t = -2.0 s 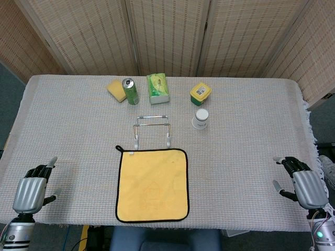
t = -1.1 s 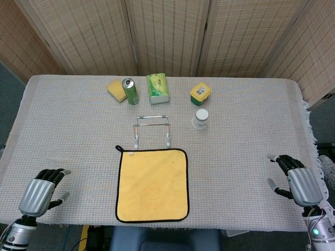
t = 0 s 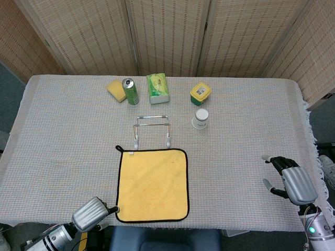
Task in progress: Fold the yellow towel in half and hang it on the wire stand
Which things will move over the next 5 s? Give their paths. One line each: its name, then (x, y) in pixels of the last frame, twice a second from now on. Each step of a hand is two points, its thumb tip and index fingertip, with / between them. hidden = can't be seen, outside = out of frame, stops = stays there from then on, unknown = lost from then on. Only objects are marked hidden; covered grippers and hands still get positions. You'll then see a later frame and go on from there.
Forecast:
left robot hand: (107, 224)/(118, 211) (114, 223)/(124, 211) (118, 222)/(127, 211) (121, 220)/(128, 211) (124, 218)/(129, 211) (124, 218)/(129, 211) (124, 218)/(129, 211) (123, 219)/(129, 212) (123, 219)/(129, 212) (123, 219)/(128, 212) (119, 216)/(127, 210)
right robot hand: (264, 179)/(262, 157) (265, 180)/(263, 158) (266, 181)/(265, 158) (267, 181)/(265, 158) (264, 182)/(262, 160) (233, 190)/(225, 169) (201, 210)/(191, 196) (187, 220)/(177, 211) (186, 220)/(177, 211) (184, 218)/(176, 211) (182, 213)/(176, 209)

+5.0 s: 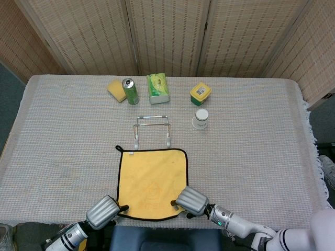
yellow towel with dark backing: (153, 184) (152, 177) (152, 173) (151, 171) (151, 168) stops
left robot hand: (119, 216)/(127, 210) (120, 201)/(124, 194) (119, 187)/(121, 180) (119, 177)/(120, 170) (120, 169)/(121, 162) (123, 162)/(124, 156) (122, 160)/(124, 153) (120, 159)/(124, 142) (117, 160)/(122, 133) (118, 160)/(122, 130) (117, 159)/(119, 127)
right robot hand: (182, 213)/(176, 209) (178, 199)/(174, 194) (174, 185)/(171, 180) (172, 175)/(169, 169) (171, 166)/(168, 160) (172, 161)/(170, 156) (173, 159)/(171, 153) (173, 157)/(171, 151) (174, 156)/(170, 146) (179, 157)/(173, 147) (185, 161)/(179, 149)

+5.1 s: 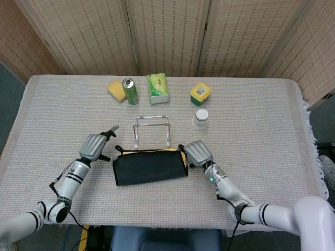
yellow towel with dark backing: (150, 166) (150, 165) (150, 165) (150, 165) (148, 165) (152, 150) (156, 132) (151, 129) (147, 128) (146, 125) (146, 125)
left robot hand: (116, 158)/(118, 126) (111, 159)/(112, 126) (107, 160)/(107, 127) (103, 160)/(102, 127) (100, 159)/(99, 127) (97, 160)/(94, 127) (93, 161)/(89, 128) (90, 162)/(86, 129) (86, 162)/(83, 129) (84, 163)/(80, 130) (83, 163)/(79, 131)
right robot hand: (187, 162)/(180, 150) (192, 162)/(184, 149) (191, 163)/(181, 152) (183, 162)/(175, 153) (179, 160)/(172, 153) (171, 139)/(165, 128) (166, 122)/(159, 108) (156, 113)/(145, 98) (147, 109)/(137, 97) (147, 104)/(137, 90) (149, 103)/(132, 81)

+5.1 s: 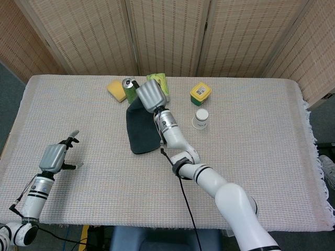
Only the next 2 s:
yellow towel with dark backing: (146, 125) (146, 135) stops
left robot hand: (83, 164)/(79, 131) (84, 162)/(81, 129) (80, 162)/(76, 127) (71, 165)/(65, 130) (65, 177)/(58, 142)
right robot hand: (149, 102)/(131, 79) (152, 103)/(139, 72) (177, 107)/(162, 77) (240, 133)/(234, 102) (261, 163)/(259, 131)

